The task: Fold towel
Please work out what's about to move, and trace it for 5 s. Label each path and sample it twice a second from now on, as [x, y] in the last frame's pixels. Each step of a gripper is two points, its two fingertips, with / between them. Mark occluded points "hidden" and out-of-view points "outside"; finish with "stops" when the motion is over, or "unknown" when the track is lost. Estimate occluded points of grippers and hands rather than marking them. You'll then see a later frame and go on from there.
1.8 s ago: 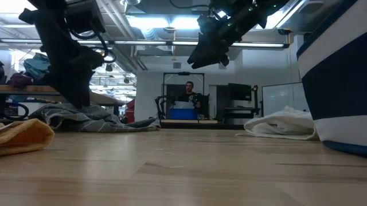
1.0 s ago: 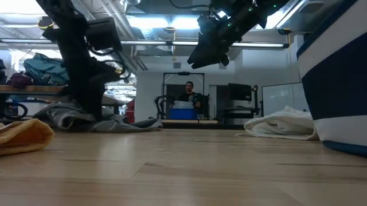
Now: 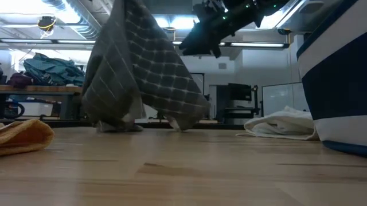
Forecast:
gray checkered towel: [136, 77] [114, 65] [111, 62] [117, 64] [115, 64] [107, 64] [109, 66] [121, 69] [109, 71] [103, 71] [107, 70]
robot's right gripper: [179, 49]/[183, 54] [177, 50]/[182, 57] [154, 65]/[159, 73] [133, 54]/[138, 64] [137, 49]/[142, 59] [138, 44]/[139, 52] [136, 54]/[139, 47] [149, 53]/[153, 46] [146, 50]/[152, 50] [133, 37]/[136, 45] [136, 46]/[140, 55]

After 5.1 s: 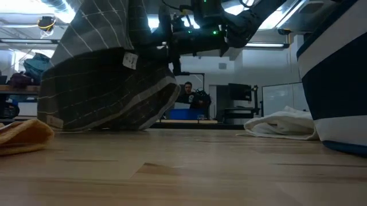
gray checkered towel: [107, 70] [110, 70] [117, 70] [120, 71] [118, 71] [117, 71] [109, 72] [108, 73] [112, 73] [116, 72] [99, 70]
robot's right gripper: [138, 46]/[142, 55] [140, 37]/[142, 48] [139, 40]/[141, 51] [138, 36]/[139, 48] [132, 28]/[132, 34] [132, 31]/[132, 32] [132, 31]/[132, 32] [131, 44]/[132, 48] [128, 37]/[131, 50] [131, 43]/[135, 56] [133, 38]/[135, 52]

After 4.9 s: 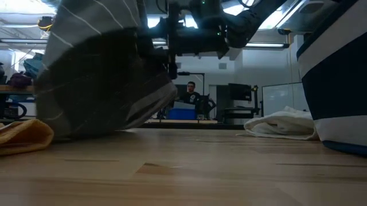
gray checkered towel: [100, 70] [96, 70] [95, 70] [95, 70] [96, 71] [98, 71] [96, 71] [94, 70] [93, 70] [100, 73] [124, 76]
robot's right gripper: [134, 38]/[136, 52] [124, 49]/[126, 64] [126, 31]/[124, 46] [130, 17]/[126, 34] outside/[130, 15] [129, 28]/[127, 43] [130, 23]/[127, 38] [122, 6]/[118, 24] [117, 11]/[115, 29] outside outside

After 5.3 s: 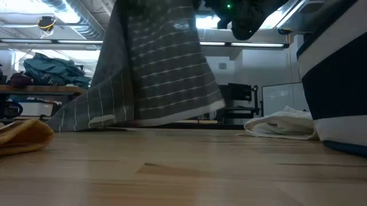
gray checkered towel: [146, 76] [151, 78] [153, 79] [155, 81] [159, 86] [162, 87] [166, 85] [176, 84] [183, 84] [187, 84] [195, 84]
robot's left gripper: outside [132, 23]/[137, 24] [134, 26]/[139, 27] [140, 15]/[145, 15] [141, 10]/[146, 10] [147, 43]/[151, 39] [170, 71]/[176, 68] [117, 51]/[123, 53] [141, 67]/[149, 60] [188, 86]/[192, 74] [221, 88]/[224, 76]

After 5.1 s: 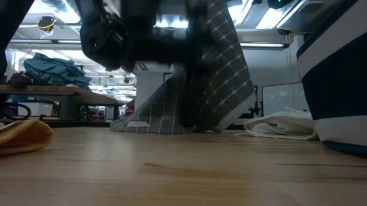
gray checkered towel: [196, 84] [198, 83] [204, 81] [205, 93] [194, 99] [189, 101] [185, 101] [184, 106] [188, 110] [193, 111] [193, 111]
robot's left gripper: [227, 58]/[228, 47] outside outside outside [185, 16]/[186, 12] [196, 56]/[198, 52] [189, 95]/[193, 94] [169, 98]/[173, 99] [188, 97]/[189, 97] [199, 88]/[199, 88] [163, 121]/[163, 121]
robot's right gripper: outside outside outside outside [195, 19]/[195, 19] [202, 12]/[202, 12] [198, 8]/[198, 8] [197, 31]/[197, 31] [204, 46]/[204, 46] [205, 46]/[205, 46] [202, 44]/[202, 44]

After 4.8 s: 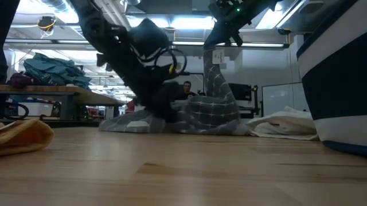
robot's left gripper: [175, 121]/[175, 121] [163, 113]/[163, 113] [189, 92]/[189, 92] [206, 112]/[206, 112] [200, 139]/[200, 139] [159, 139]/[159, 139] [146, 97]/[146, 97] [173, 96]/[175, 93] [173, 133]/[173, 134] [179, 136]/[181, 139] [185, 133]/[188, 138]

